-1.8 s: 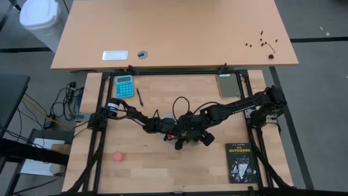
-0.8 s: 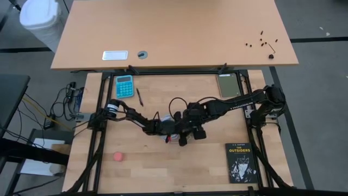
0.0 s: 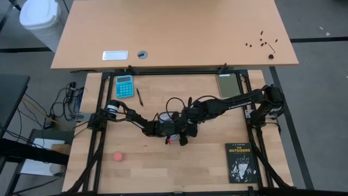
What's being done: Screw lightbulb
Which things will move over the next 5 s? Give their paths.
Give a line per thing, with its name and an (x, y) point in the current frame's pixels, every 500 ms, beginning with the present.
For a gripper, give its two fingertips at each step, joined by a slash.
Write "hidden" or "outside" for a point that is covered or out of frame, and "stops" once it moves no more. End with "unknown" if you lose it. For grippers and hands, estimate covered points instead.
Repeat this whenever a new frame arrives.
round metal lamp socket base: hidden (191, 127) (191, 129) (190, 132) (191, 135) (191, 139) (191, 141) stops
robot's left gripper: (192, 122)/(194, 128) (192, 122)/(194, 128) (192, 122)/(194, 127) (193, 125)/(195, 131) (194, 130)/(194, 136) (194, 134)/(193, 140) stops
robot's right gripper: (187, 127)/(190, 118) (186, 129)/(189, 120) (187, 130)/(190, 118) (192, 131)/(193, 118) (196, 132)/(193, 119) (195, 135)/(191, 122) (195, 138)/(189, 125) (195, 142)/(189, 130) stops

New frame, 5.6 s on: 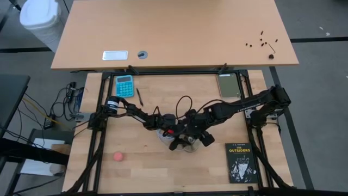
white lightbulb: (187, 139) (186, 140) (185, 142) (185, 142) (184, 143) (184, 143) (182, 145) (169, 157) (145, 173) (135, 173) (137, 178)
round metal lamp socket base: (190, 144) (190, 145) (190, 146) (189, 148) (188, 150) (186, 152) (187, 152) (188, 142) (188, 126) (185, 119) (185, 115)
coiled white power cord: (169, 133) (169, 134) (169, 136) (169, 136) (169, 137) (169, 138) (169, 138) (169, 135) (167, 128) (165, 124) (164, 122)
robot's left gripper: (193, 140)/(191, 145) (194, 140)/(191, 145) (193, 142)/(190, 146) (193, 142)/(189, 147) (194, 142)/(190, 146) (190, 146)/(186, 149) (190, 148)/(186, 152) (192, 144)/(188, 148) (188, 126)/(187, 131) (187, 110)/(188, 116) (189, 100)/(192, 113)
robot's right gripper: (195, 138)/(189, 130) (197, 140)/(191, 131) (195, 143)/(188, 134) (195, 144)/(188, 136) (194, 144)/(188, 135) (193, 149)/(186, 141) (193, 146)/(186, 138) (194, 141)/(189, 133) (193, 131)/(194, 122) stops

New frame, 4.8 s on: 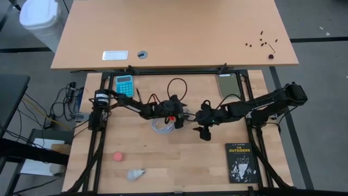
white lightbulb: (135, 174) (139, 182) hidden hidden hidden (150, 173) (156, 170) (160, 167) (165, 164) (169, 162) (175, 161)
robot's left gripper: (188, 105)/(190, 116) (185, 117)/(186, 132) (158, 171)/(155, 184) (154, 184)/(149, 195) (149, 179)/(144, 190) (144, 173)/(144, 185) (148, 166)/(150, 177) (154, 172)/(157, 184) (155, 157)/(159, 169) (159, 157)/(162, 170) (167, 155)/(171, 167)
robot's right gripper: (193, 130)/(194, 121) (197, 132)/(198, 122) (195, 145)/(195, 136) (195, 147)/(194, 138) (194, 146)/(194, 137) (193, 145)/(193, 135) (193, 145)/(193, 135) (193, 146)/(193, 136) (193, 146)/(192, 136) (195, 158)/(194, 148) (185, 168)/(184, 158)

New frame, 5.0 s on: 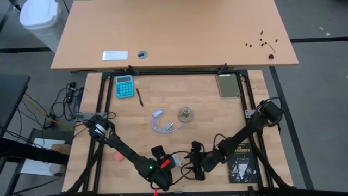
white lightbulb: (175, 161) (177, 157) (179, 155) (181, 152) (183, 146) (187, 135) (192, 119) (192, 110) (192, 108) (192, 107) (191, 105)
robot's left gripper: (168, 155)/(172, 166) (170, 150)/(175, 161) (171, 147)/(176, 158) (176, 147)/(180, 158) (173, 142)/(178, 154) (179, 134)/(185, 146) (200, 127)/(203, 141) (202, 127)/(204, 139) (196, 129)/(196, 140) (185, 110)/(188, 120) (181, 93)/(186, 101)
robot's right gripper: (185, 168)/(184, 158) (181, 164)/(181, 155) (180, 160)/(181, 151) (183, 156)/(184, 148) (185, 153)/(185, 147) (188, 138)/(189, 132) (197, 122)/(199, 116) (195, 111)/(197, 107) (192, 108)/(194, 103) (191, 109)/(193, 104) (189, 108)/(190, 103)

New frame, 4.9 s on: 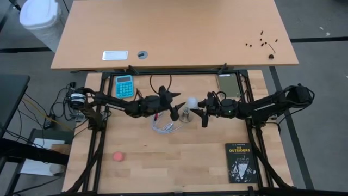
white lightbulb: (191, 105) (190, 106) (189, 107) (187, 108) (185, 109) stops
robot's left gripper: (181, 94)/(185, 102) (180, 91)/(185, 99) (180, 91)/(185, 100) (181, 93)/(185, 102) (181, 93)/(185, 102) (175, 96)/(179, 105) (170, 96)/(173, 105) (164, 85)/(168, 92) (161, 63)/(166, 69) (162, 71)/(167, 78) (168, 88)/(172, 96)
robot's right gripper: (190, 109)/(192, 104) (184, 106)/(185, 101) (183, 110)/(184, 105) (183, 112)/(184, 106) (184, 113)/(187, 104) (189, 115)/(191, 105) (196, 111)/(199, 102) (197, 100)/(200, 92) (186, 87)/(190, 79) (186, 96)/(188, 86) (178, 103)/(178, 93)

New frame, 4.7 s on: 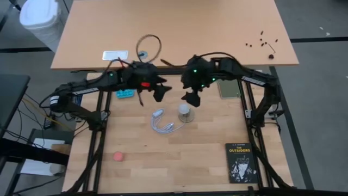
robot's left gripper: (166, 80)/(171, 87) (166, 93)/(170, 101) (164, 101)/(167, 109) (162, 103)/(166, 110) (162, 106)/(166, 113) (170, 106)/(172, 114) (179, 110)/(182, 117) (181, 108)/(185, 116) (185, 107)/(188, 115) (189, 104)/(193, 112) (188, 106)/(191, 111)
robot's right gripper: (182, 100)/(183, 90) (178, 103)/(178, 93) (178, 108)/(179, 98) (176, 107)/(176, 97) (181, 111)/(180, 100) (186, 108)/(186, 99) (190, 106)/(191, 97) (190, 106)/(191, 97) (188, 107)/(189, 98) (188, 107)/(189, 98) (191, 111)/(190, 102)

